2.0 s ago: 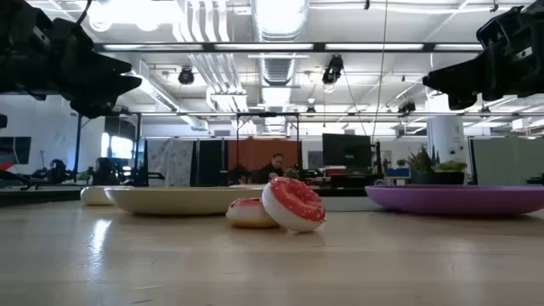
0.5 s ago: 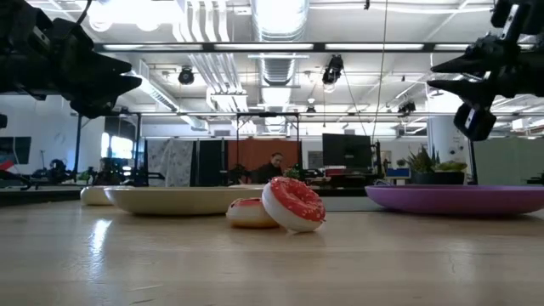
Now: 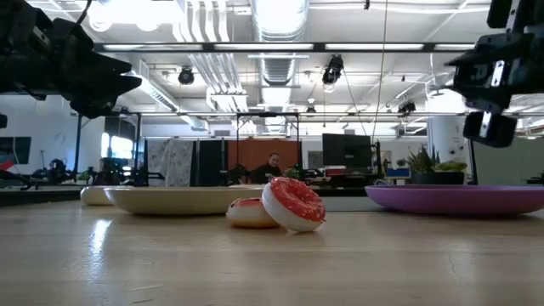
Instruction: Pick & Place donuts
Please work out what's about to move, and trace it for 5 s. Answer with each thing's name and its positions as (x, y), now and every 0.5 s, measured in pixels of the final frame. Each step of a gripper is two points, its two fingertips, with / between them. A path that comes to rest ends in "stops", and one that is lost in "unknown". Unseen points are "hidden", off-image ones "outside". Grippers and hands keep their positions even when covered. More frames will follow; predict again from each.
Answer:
large pink-iced donut: hidden hidden hidden hidden (513, 141) (453, 180) (450, 183) (448, 186) stops
robot's left gripper: (137, 90)/(130, 80) (137, 90)/(130, 80) (137, 90)/(130, 80) (137, 90)/(130, 80) (137, 90)/(130, 80) (137, 90)/(130, 80) (137, 90)/(130, 80) (137, 38)/(130, 20) (144, 66)/(144, 52) (120, 132)/(131, 127) (99, 162)/(113, 162)
robot's right gripper: (448, 74)/(445, 91) outside outside outside (480, 160)/(480, 160) (450, 176)/(457, 179) (429, 131)/(438, 138) (385, 115)/(400, 128) (372, 128)/(386, 141) (370, 135)/(379, 144) (351, 126)/(361, 136)

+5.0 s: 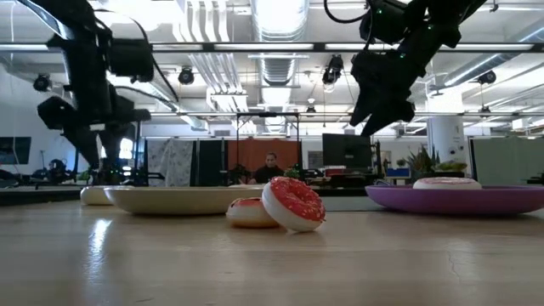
large lavender-iced donut: (104, 196) (104, 196) (135, 171) (187, 130) (240, 110) (284, 107) (294, 109) (303, 116) (416, 123) (494, 133) (508, 169)
robot's left gripper: (99, 162)/(113, 162) (98, 181)/(112, 183) (101, 195)/(110, 196) (159, 153)/(160, 153) (241, 110)/(241, 110) (286, 108)/(286, 108) (289, 107)/(290, 107) (281, 117)/(286, 110) (257, 120)/(262, 113) (246, 135)/(251, 129) (245, 137)/(250, 132)
robot's right gripper: (351, 126)/(361, 136) (346, 122)/(357, 133) (345, 122)/(357, 133) (342, 115)/(354, 131) (300, 90)/(312, 114) (293, 91)/(307, 120) (296, 97)/(305, 115) (306, 109)/(307, 109) (416, 118)/(416, 119) (488, 123)/(490, 124) (491, 160)/(511, 170)

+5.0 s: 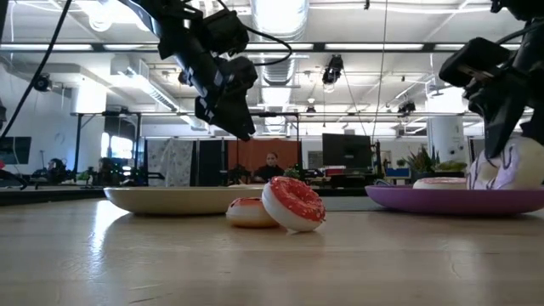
large lavender-iced donut: (508, 169) (521, 179) stops
large green-iced donut: (248, 191) (248, 191) (248, 191) (248, 191) (248, 191) (249, 191) (252, 190) (280, 104) (290, 59) (292, 53) (299, 58)
robot's left gripper: (245, 137)/(250, 132) (238, 141)/(242, 138) (234, 154)/(240, 151) (236, 190)/(242, 187) (242, 179)/(248, 175) (238, 186)/(247, 180) (246, 191)/(251, 189) (280, 142)/(280, 142) (291, 74)/(291, 74) (289, 67)/(289, 67) (295, 72)/(295, 72)
robot's right gripper: (491, 160)/(511, 170) (517, 156)/outside (478, 132)/(509, 142) (471, 125)/(506, 137) (471, 125)/(506, 137) (472, 125)/(506, 137) (463, 121)/(497, 135) (391, 77)/(411, 99) (345, 21)/(352, 34) (331, 36)/(330, 37) (317, 40)/(312, 40)

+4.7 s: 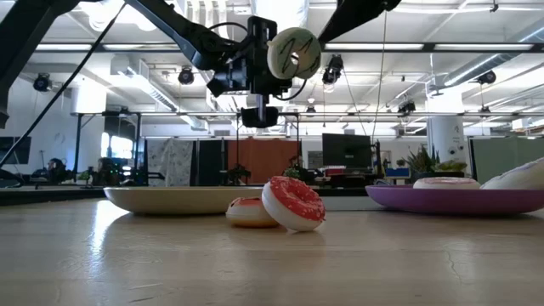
large green-iced donut: (294, 54) (302, 60) (310, 67) (350, 96) (424, 152) (439, 177) (437, 185) stops
robot's left gripper: (292, 71)/(292, 71) (297, 71)/(297, 71) (302, 80)/(302, 79) (305, 113)/(310, 98) (281, 122)/(287, 111) (253, 99)/(258, 92) (224, 104)/(229, 100) (121, 141)/(117, 139) outside outside outside
robot's right gripper: (322, 41)/(320, 41) (317, 43)/(312, 44) (315, 55)/(312, 57) (355, 78)/(354, 79) (421, 144)/(421, 145) (430, 160)/(435, 169) (440, 164)/(448, 169) (393, 115)/(396, 118) (387, 118)/(387, 119) (380, 118)/(381, 118) (379, 118)/(380, 118)

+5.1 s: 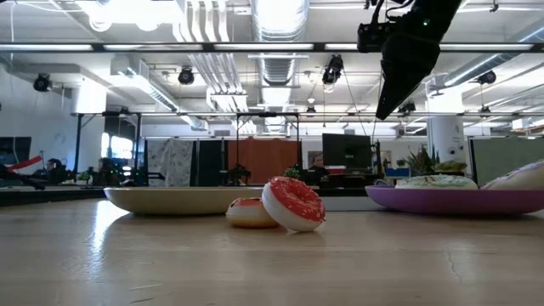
small orange donut: hidden (2, 151) (92, 165) (161, 178) (145, 184) hidden hidden hidden hidden hidden hidden
small yellow donut: hidden hidden hidden hidden hidden hidden hidden hidden hidden (150, 164) (159, 178)
robot's left gripper: outside outside (135, 163)/(134, 163) (158, 178)/(157, 179) (152, 173)/(134, 180) (59, 156)/(32, 147) outside outside outside (168, 165)/(168, 165) (152, 175)/(152, 174)

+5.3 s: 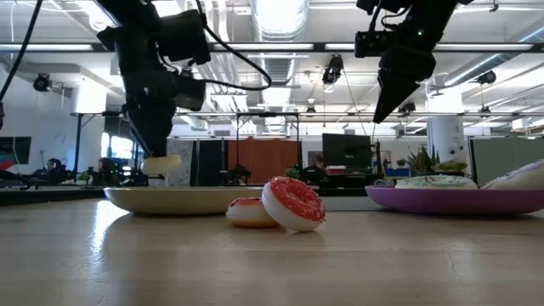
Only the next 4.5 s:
small white donut: hidden hidden hidden hidden hidden (3, 177) (179, 176) hidden hidden hidden
robot's left gripper: (162, 166)/(163, 163) (160, 165)/(161, 163) (1, 141)/outside outside outside outside (176, 165)/(176, 165) (180, 168)/(182, 166) (172, 114)/(175, 106) (164, 119)/(166, 113)
robot's right gripper: (376, 123)/(376, 121) (365, 117)/(366, 119) (365, 117)/(366, 119) (356, 114)/(358, 116) (355, 115)/(358, 117) (357, 116)/(360, 118) (361, 118)/(363, 119) (360, 117)/(363, 119) (335, 87)/(327, 101) (308, 116)/(298, 140)

